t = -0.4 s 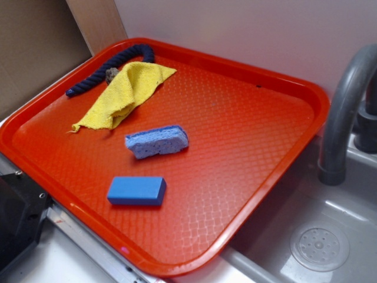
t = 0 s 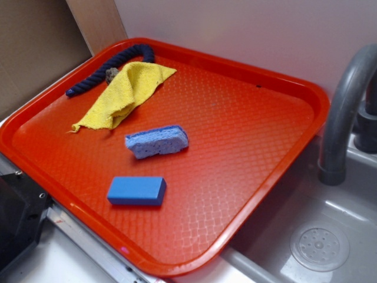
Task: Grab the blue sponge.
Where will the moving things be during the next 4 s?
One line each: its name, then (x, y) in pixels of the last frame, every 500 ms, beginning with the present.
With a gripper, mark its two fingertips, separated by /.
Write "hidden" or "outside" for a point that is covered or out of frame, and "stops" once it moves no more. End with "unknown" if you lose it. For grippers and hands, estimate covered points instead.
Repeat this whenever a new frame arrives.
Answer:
blue sponge: (157, 142) (157, 142) (157, 142) (157, 142) (157, 142) (157, 142) (150, 127) (135, 88) (119, 49)
robot's right gripper: outside (7, 5)/(22, 26) (87, 33)/(96, 57) (123, 62)/(128, 88) (139, 92)/(142, 120) (145, 123)/(145, 155) (145, 131)/(146, 157) (145, 140)/(146, 155) (123, 90)/(128, 105)

